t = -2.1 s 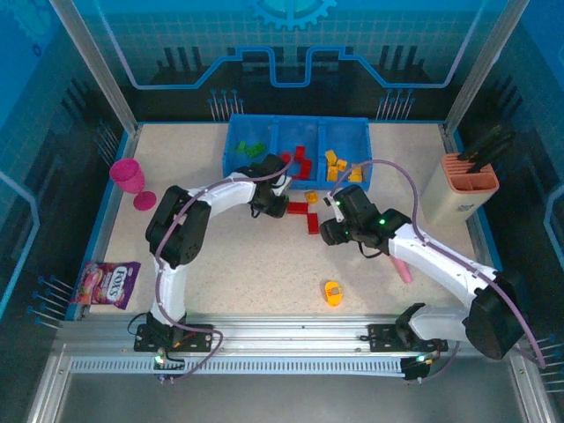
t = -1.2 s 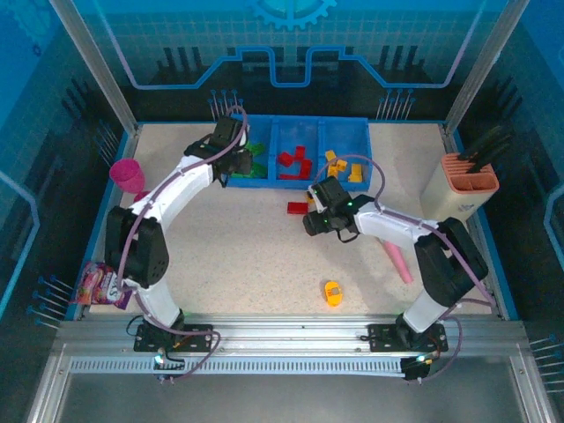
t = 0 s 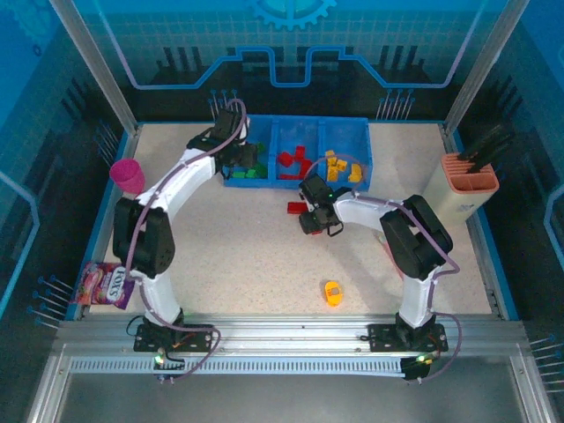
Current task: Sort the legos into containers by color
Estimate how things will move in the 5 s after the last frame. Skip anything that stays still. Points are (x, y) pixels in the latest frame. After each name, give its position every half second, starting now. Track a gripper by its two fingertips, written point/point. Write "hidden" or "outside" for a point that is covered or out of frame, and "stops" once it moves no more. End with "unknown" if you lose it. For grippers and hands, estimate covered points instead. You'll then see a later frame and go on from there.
red lego brick: (315, 224) (323, 219) hidden hidden hidden (311, 160) (311, 160) (311, 160) (311, 160) hidden hidden
robot's left gripper: (238, 154)/(251, 155) (228, 156)/(243, 158) (218, 181)/(240, 183) (215, 202)/(236, 203) (233, 218)/(255, 219) (269, 216)/(290, 218) (285, 201)/(309, 206) (286, 204)/(310, 210) (288, 205)/(306, 210) (284, 201)/(301, 206) (294, 159)/(312, 164)
robot's right gripper: (308, 225)/(321, 220) (316, 218)/(325, 214) (299, 166)/(307, 162) (291, 160)/(299, 156) (289, 161)/(301, 156) (295, 155)/(310, 148) (314, 187)/(335, 178) (324, 193)/(352, 184) (333, 194)/(361, 186) (341, 196)/(368, 192) (331, 210)/(356, 206)

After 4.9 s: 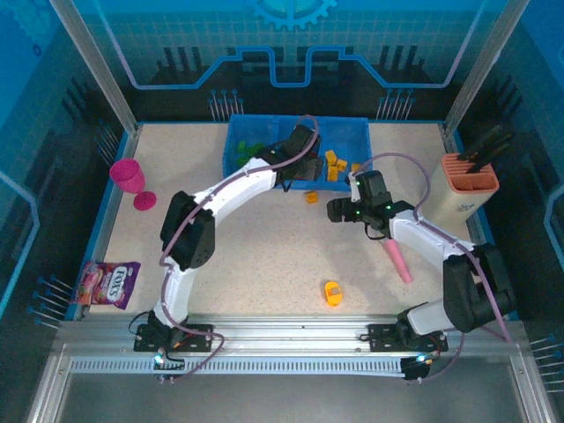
small yellow lego brick: (311, 197) (311, 197) hidden hidden hidden hidden hidden hidden hidden hidden (329, 167)
robot's left gripper: (294, 162)/(313, 167) (285, 162)/(304, 167) (286, 147)/(308, 152) (278, 146)/(303, 152) (250, 180)/(276, 185) (238, 194)/(264, 199) (237, 192)/(264, 197) (228, 200)/(256, 204) (227, 201)/(255, 205) (238, 194)/(265, 200) (244, 183)/(272, 189)
robot's right gripper: (333, 208)/(358, 205) (314, 219)/(337, 211) (302, 207)/(323, 199) (300, 206)/(319, 200) (307, 202)/(317, 199) (309, 202)/(317, 200) (323, 182)/(331, 180) (332, 162)/(340, 161) (328, 159)/(344, 158) (318, 190)/(338, 185) (328, 281)/(356, 277)

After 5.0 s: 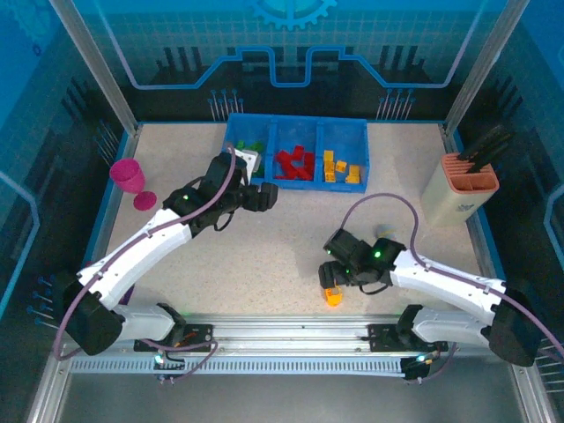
rounded yellow lego piece: (333, 293) (333, 293) hidden hidden hidden hidden hidden hidden (347, 152) stops
robot's left gripper: (244, 183)/(272, 189) (243, 181)/(271, 188) (242, 182)/(270, 189) (225, 199)/(254, 205) (215, 206)/(245, 211) (209, 218)/(239, 221) (191, 217)/(225, 218) (145, 222)/(177, 210) (169, 210)/(198, 205) (179, 196)/(208, 194) (184, 196)/(213, 196)
robot's right gripper: (327, 277)/(356, 273) (326, 298)/(351, 294) (325, 290)/(337, 287) (336, 202)/(348, 200) (328, 163)/(339, 161) (335, 151)/(346, 150) (330, 150)/(346, 148) (323, 141)/(352, 135) (336, 184)/(366, 176) (377, 208)/(409, 207) (364, 196)/(394, 192)

